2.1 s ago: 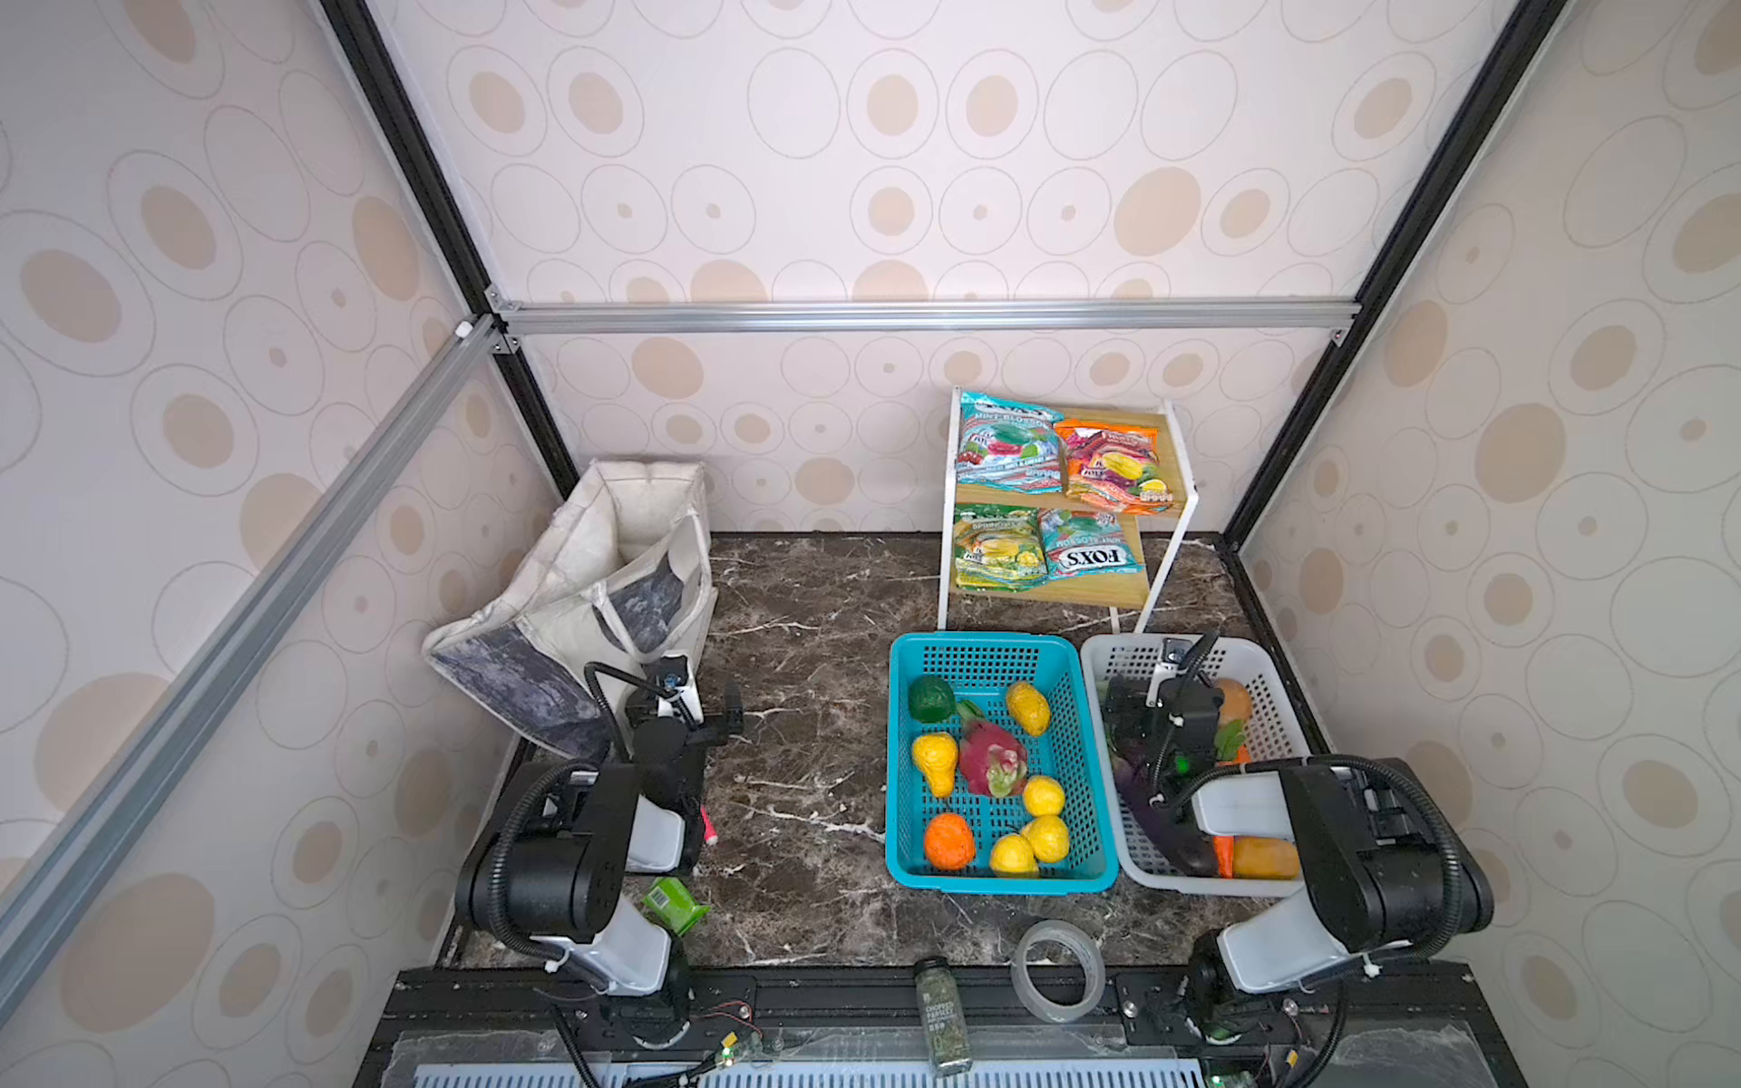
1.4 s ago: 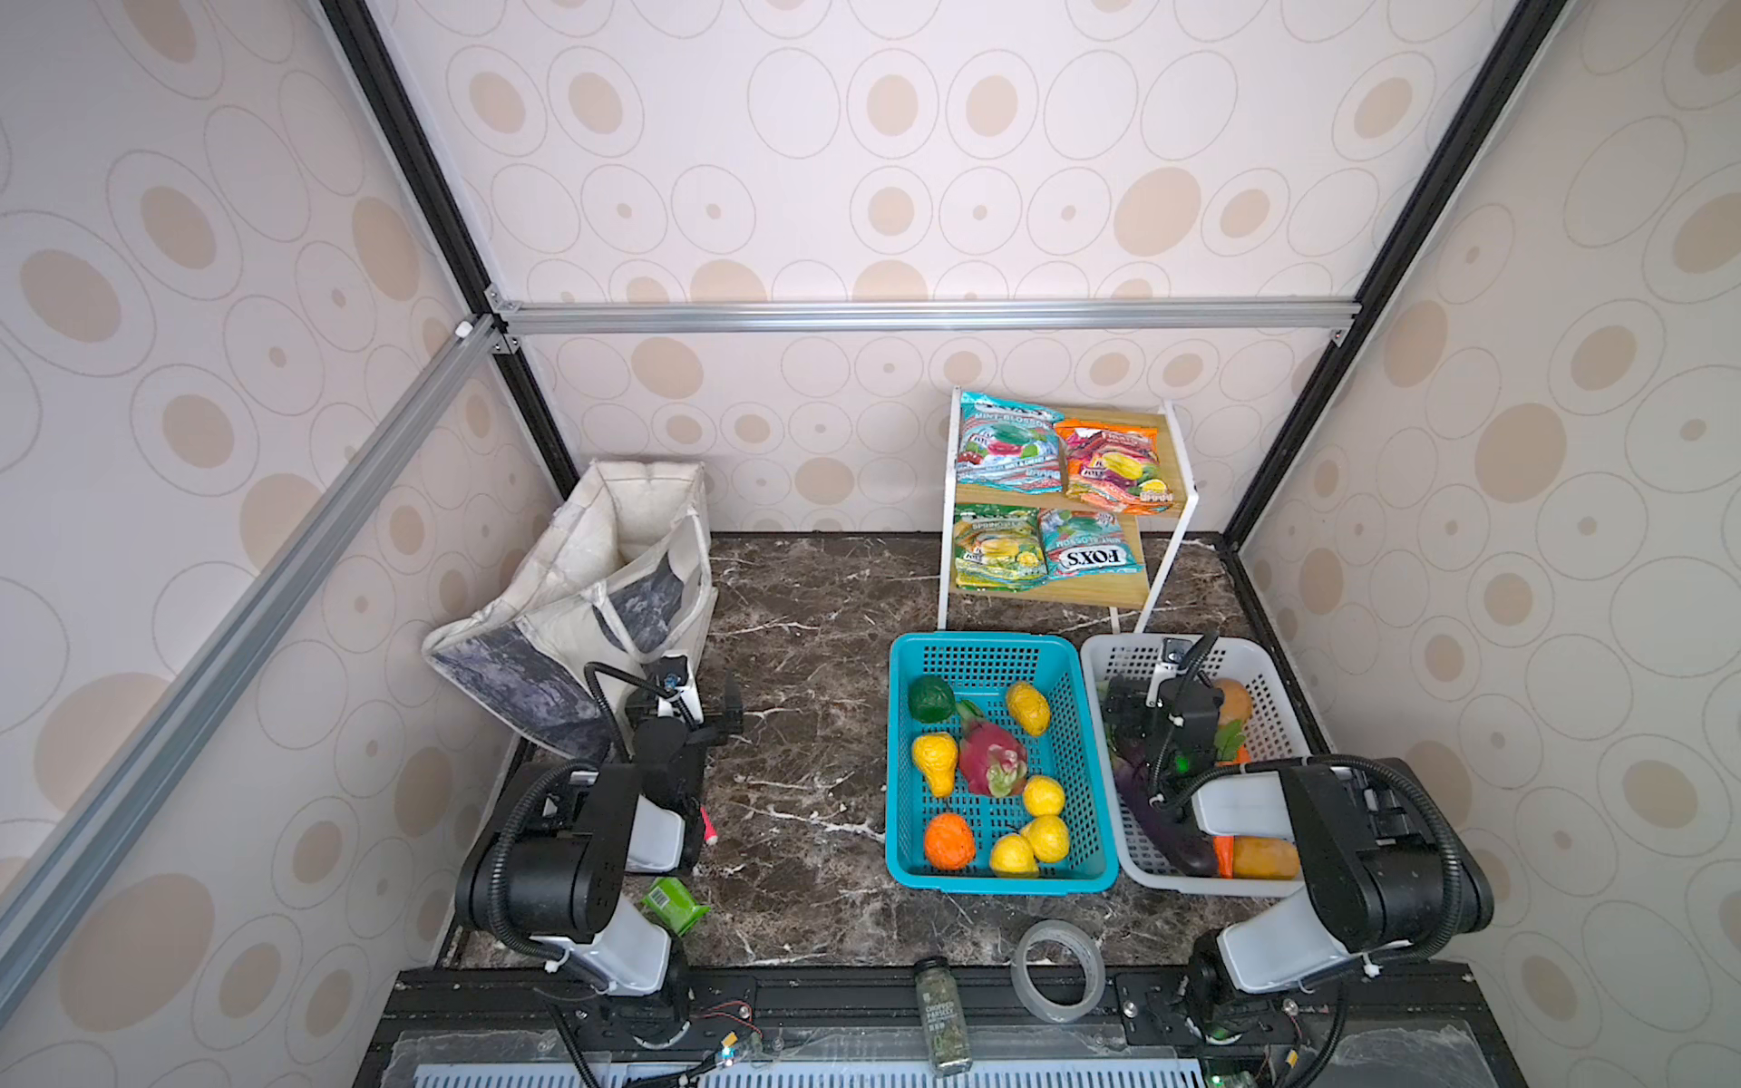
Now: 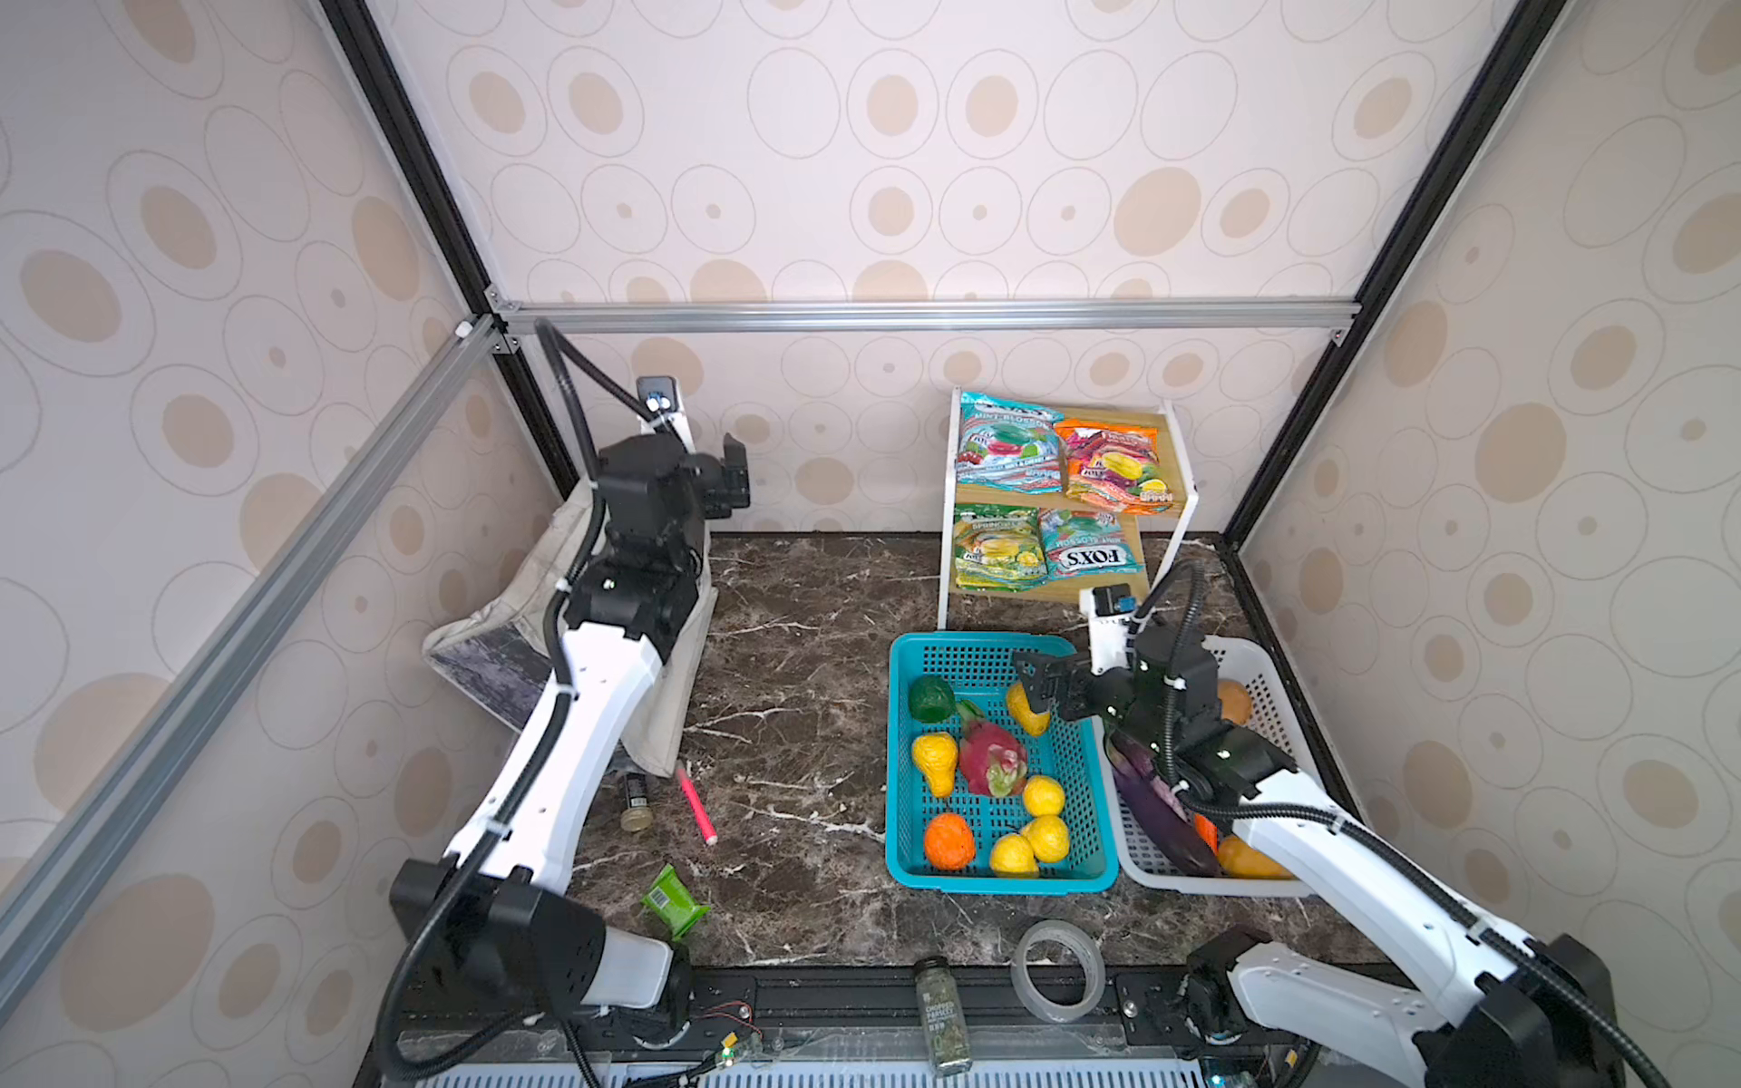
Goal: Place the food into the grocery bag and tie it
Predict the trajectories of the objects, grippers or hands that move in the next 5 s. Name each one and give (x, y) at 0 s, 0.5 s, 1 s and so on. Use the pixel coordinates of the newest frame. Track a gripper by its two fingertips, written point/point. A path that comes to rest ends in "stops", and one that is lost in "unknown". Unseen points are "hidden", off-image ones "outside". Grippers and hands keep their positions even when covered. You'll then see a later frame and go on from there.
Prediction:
cream canvas tote bag: (588, 615) (588, 615) (646, 603) (684, 606) (715, 612) (733, 608) (743, 607) (749, 607) (759, 610) (776, 623) (797, 666)
robot's left gripper: (633, 443)/(721, 439) (639, 524)/(698, 531) (704, 512)/(706, 513) (804, 542)/(806, 542) (838, 561)/(869, 570) (753, 500)/(797, 503) (656, 468)/(707, 470) (657, 493)/(708, 500) (719, 533)/(744, 538) (721, 505)/(723, 505) (752, 590)/(754, 590)
robot's right gripper: (1018, 655)/(1078, 641) (986, 668)/(1041, 650) (984, 666)/(1037, 649) (969, 671)/(1020, 653) (924, 656)/(972, 650) (852, 601)/(903, 606) (797, 583)/(842, 596) (832, 613)/(838, 614) (858, 611)/(861, 611) (874, 604)/(874, 603) (891, 612)/(907, 608)

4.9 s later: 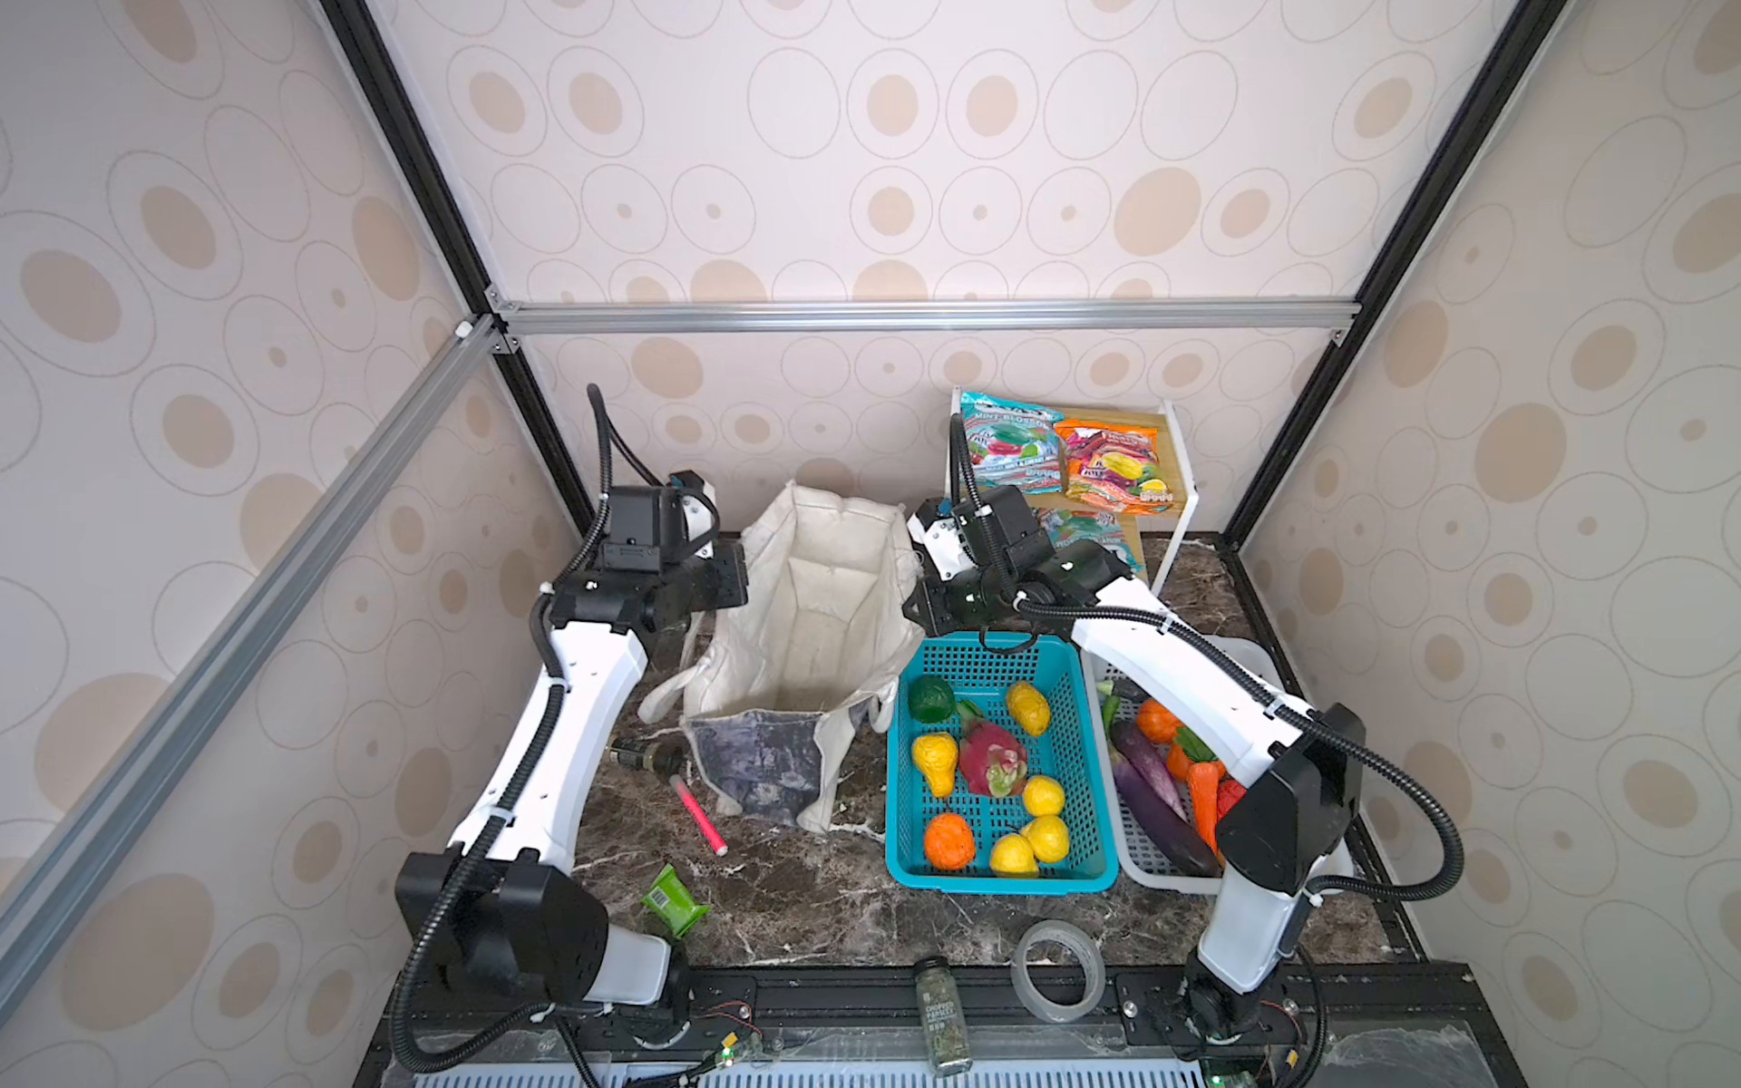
cream canvas tote bag: (800, 656) (798, 684) stops
pink dragon fruit: (990, 753) (990, 753) (990, 753) (990, 753) (990, 753) (990, 753) (985, 743) (987, 738) (992, 701) (965, 656) (887, 656)
robot's left gripper: (741, 571)/(743, 571) (757, 592)/(758, 592) (726, 604)/(728, 604) (732, 608)/(734, 608) (737, 620)/(739, 620) stops
robot's right gripper: (899, 608)/(906, 606) (867, 665)/(885, 661) (900, 656)/(907, 655) (939, 643)/(1001, 627) (994, 749)/(1056, 732) (958, 773)/(1017, 755) (957, 769)/(1014, 753) (954, 758)/(1011, 743) (973, 736)/(1023, 724) (943, 643)/(994, 622) (821, 657)/(867, 633)

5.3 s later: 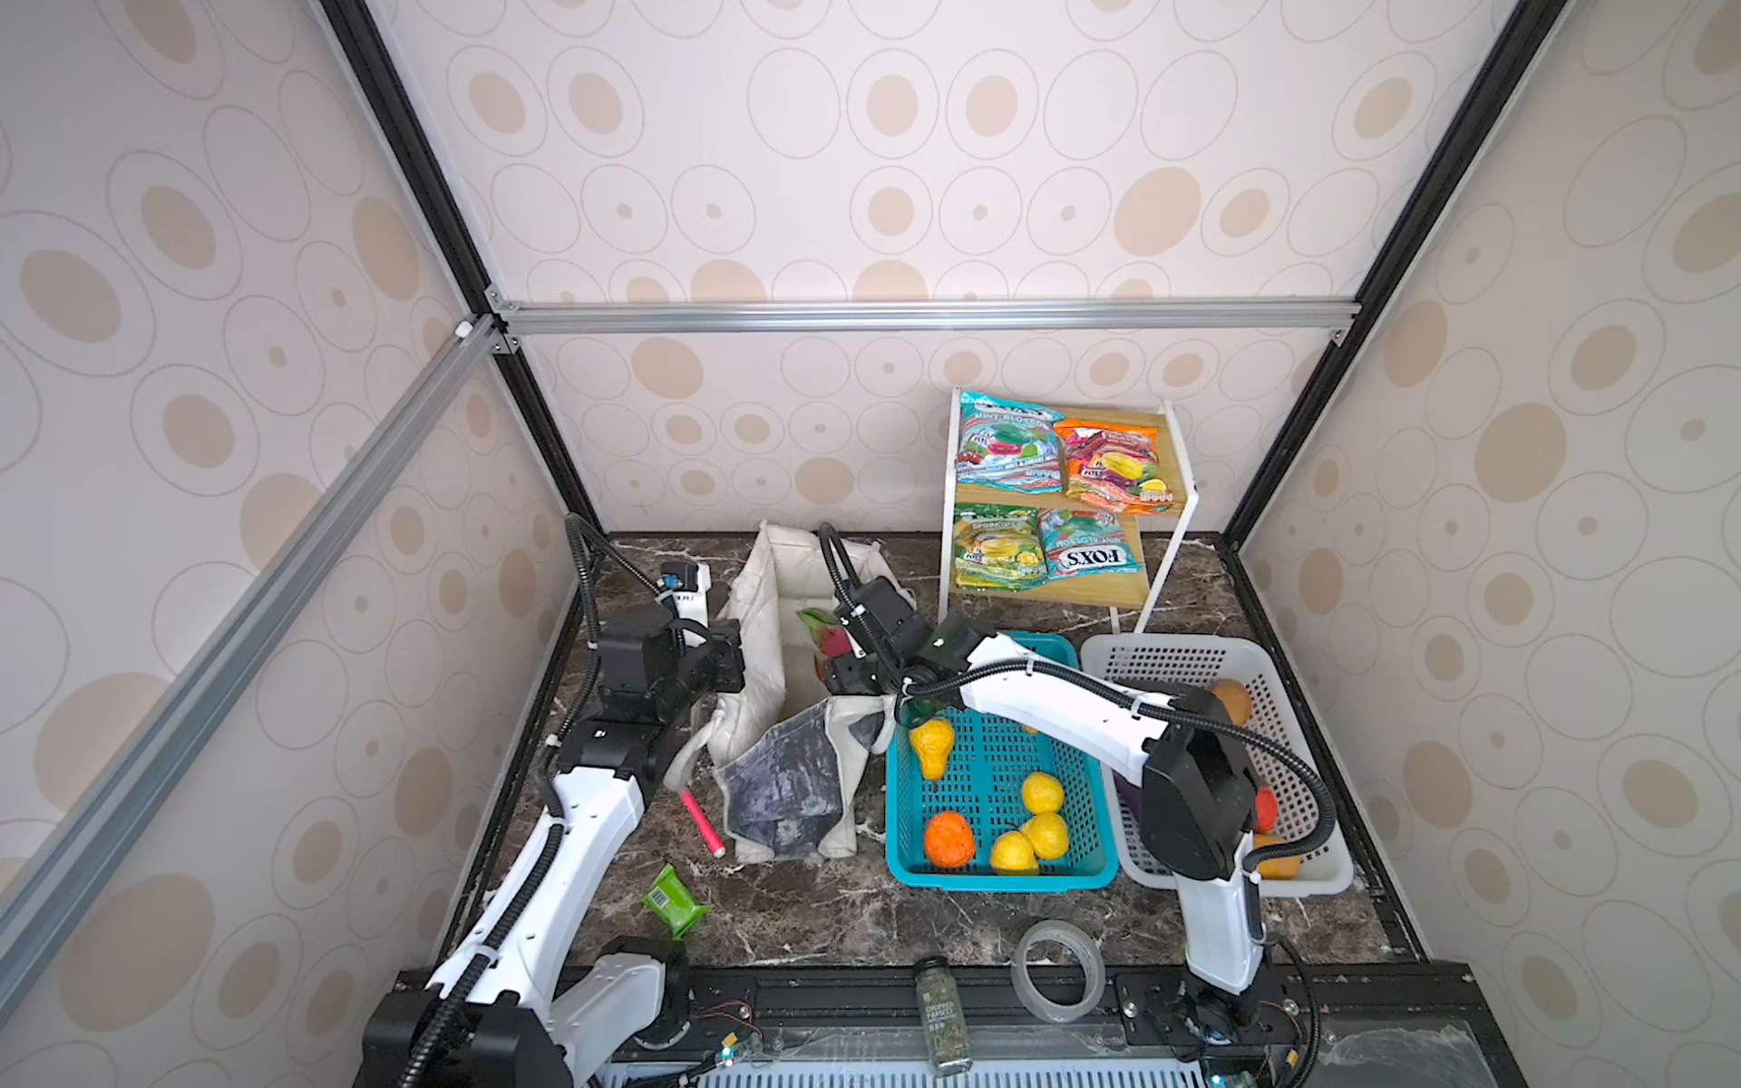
pink dragon fruit: (841, 656) (828, 673) (816, 691) (789, 715) stops
yellow pear: (933, 745) (933, 745) (933, 745) (933, 745) (933, 745) (933, 745) (939, 740) (949, 732) (898, 674) (847, 616) (819, 644)
robot's right gripper: (823, 682)/(868, 663) (818, 689)/(864, 673) (807, 678)/(869, 654) (827, 630)/(893, 606) (959, 679)/(1021, 668) (920, 734)/(965, 726) (914, 745)/(957, 740) (928, 738)/(962, 734) (949, 698)/(984, 692) (830, 617)/(864, 602) (789, 701)/(820, 688)

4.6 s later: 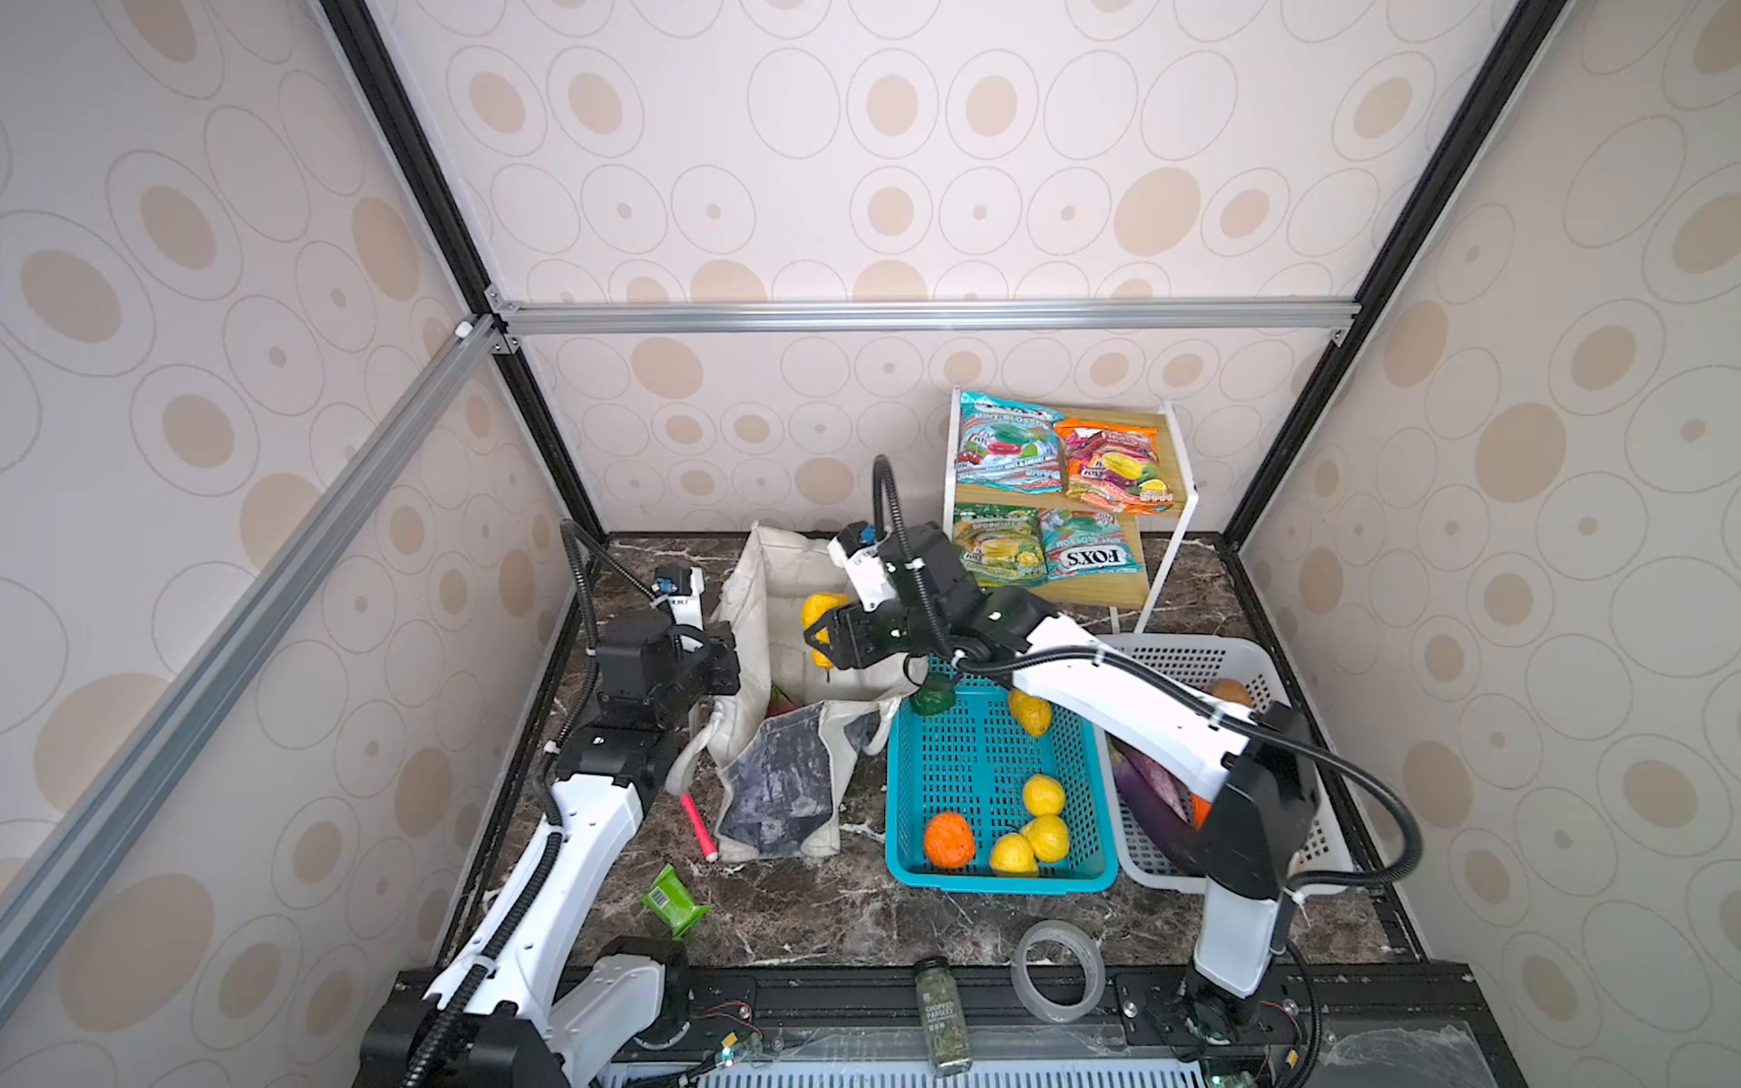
yellow pear: (827, 626) (817, 649) (808, 672) (796, 667) stops
orange fruit: (949, 840) (949, 840) (949, 840) (949, 840) (949, 840) (949, 840) (949, 840) (956, 832) (970, 816) (957, 782) (909, 746)
robot's right gripper: (803, 633)/(836, 618) (790, 703)/(821, 690) (784, 695)/(831, 676) (795, 632)/(855, 606) (901, 681)/(965, 651) (965, 799)/(1020, 766) (924, 841)/(966, 812) (927, 841)/(965, 819) (942, 820)/(975, 803) (938, 751)/(971, 734) (807, 648)/(839, 630)

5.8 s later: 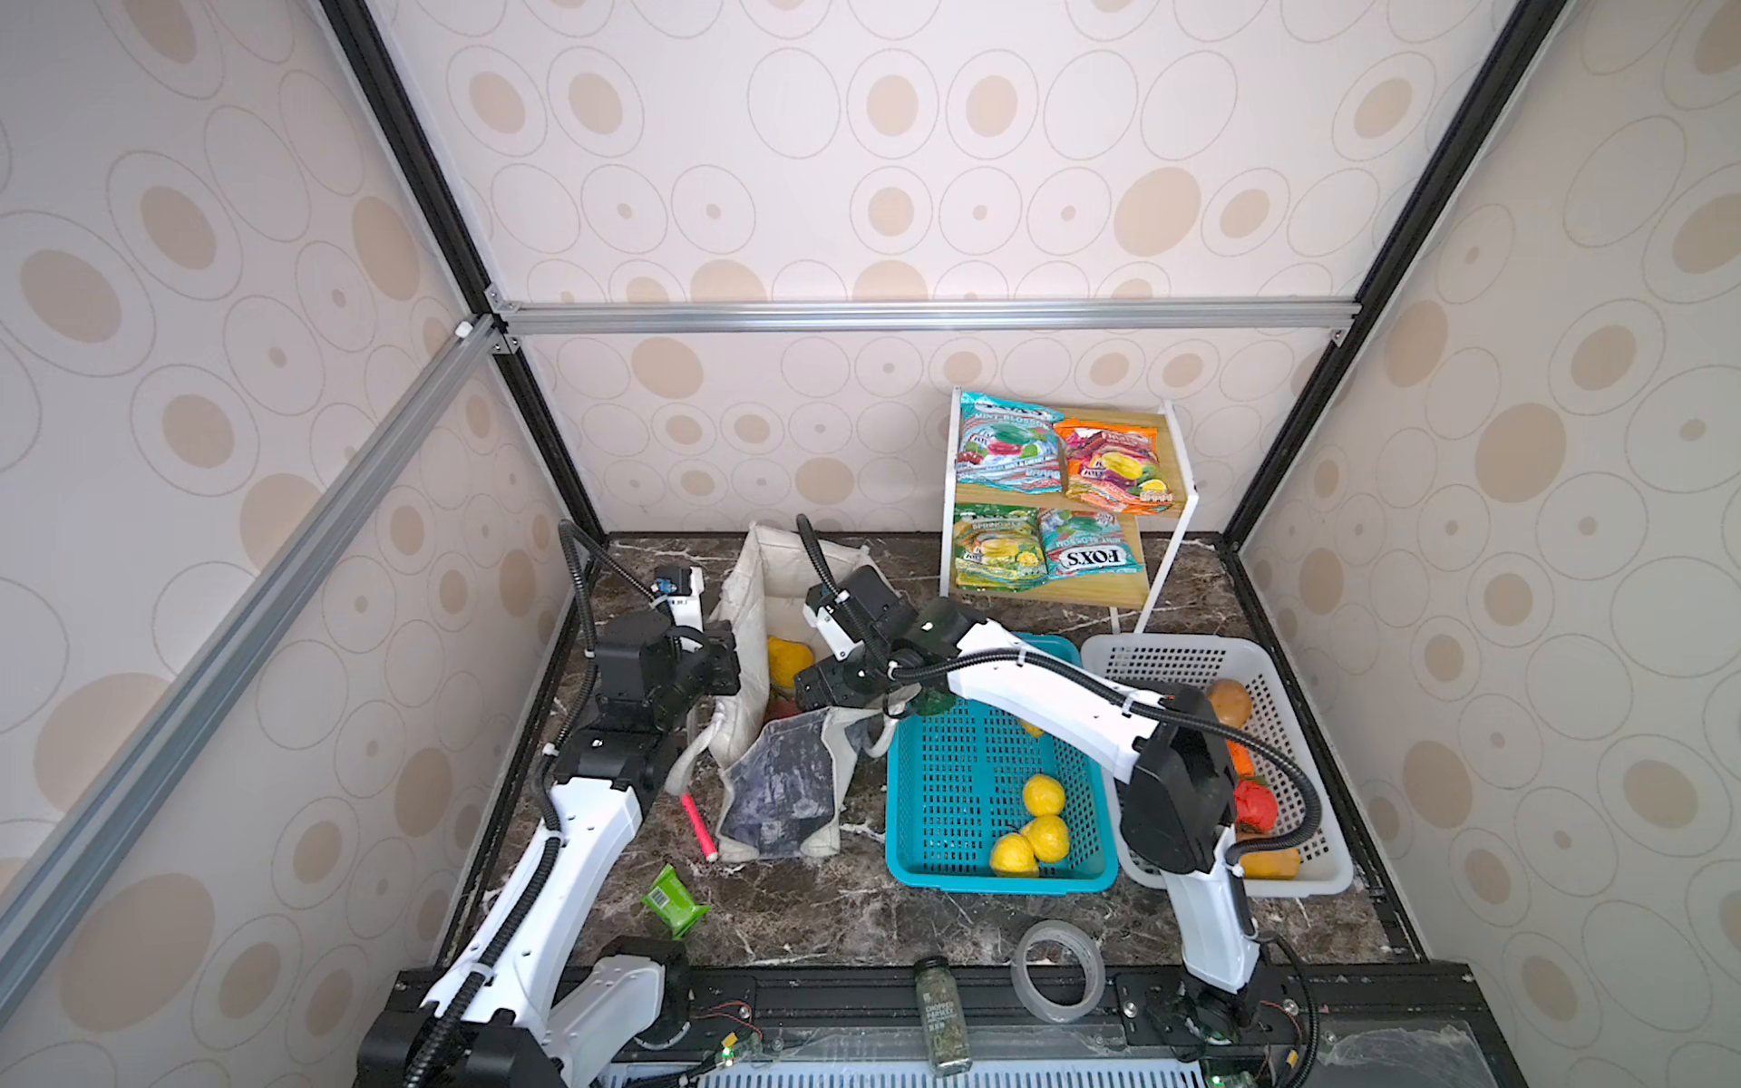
yellow pear: (786, 664) (786, 664) (785, 662) (808, 654) (829, 654) (830, 659) (811, 661) stops
robot's right gripper: (790, 702)/(847, 672) (864, 633)/(926, 616) (880, 664)/(896, 663) (883, 646)/(884, 646) (883, 630)/(883, 630) (884, 638)/(885, 638) (862, 633)/(921, 621) (1008, 467)/(1071, 467) (1009, 473)/(1062, 481) (1028, 472)/(1073, 484) (1035, 476)/(1037, 477)

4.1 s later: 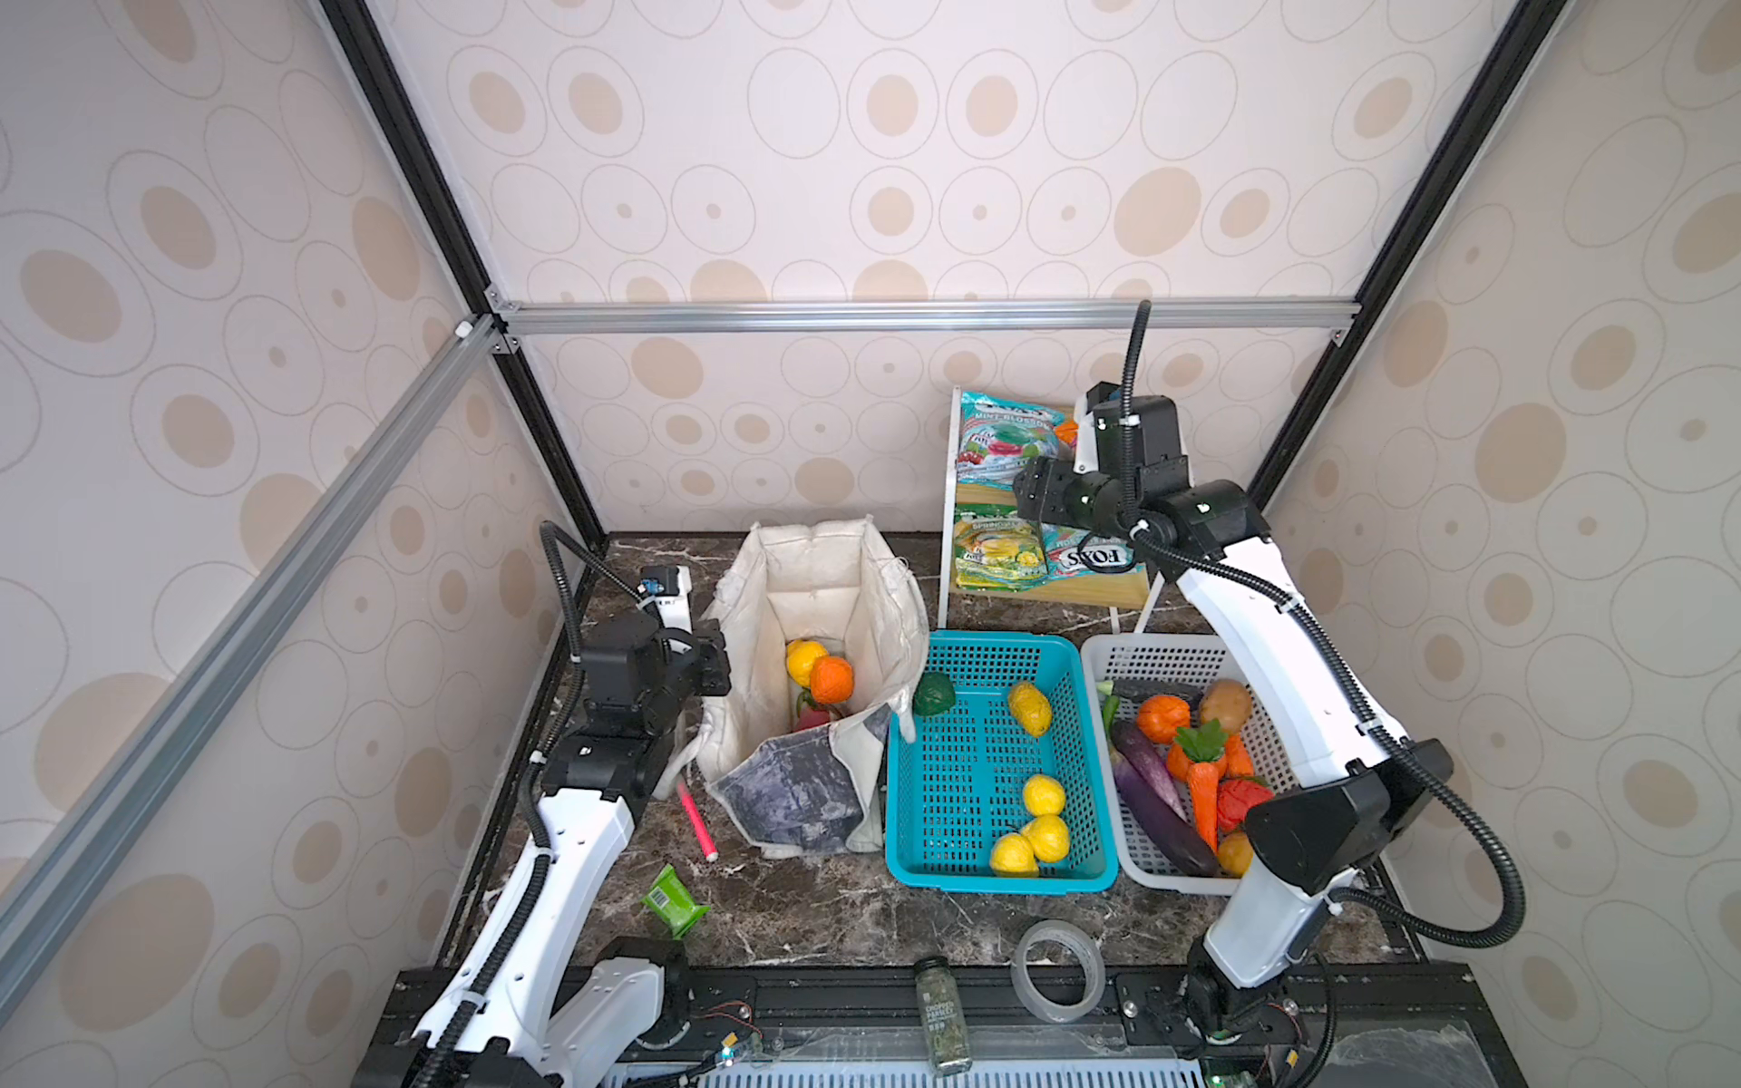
robot's right gripper: (1020, 477)/(1073, 485) (1027, 472)/(1064, 483) (1035, 478)/(1035, 479) (1035, 490)/(1053, 496) (1049, 486)/(1054, 487) (1070, 474)/(1070, 474) (1063, 493)/(1068, 495) (1043, 486)/(1072, 497) (1038, 492)/(1050, 498) (1042, 473)/(1043, 473) (1038, 454)/(1038, 454)

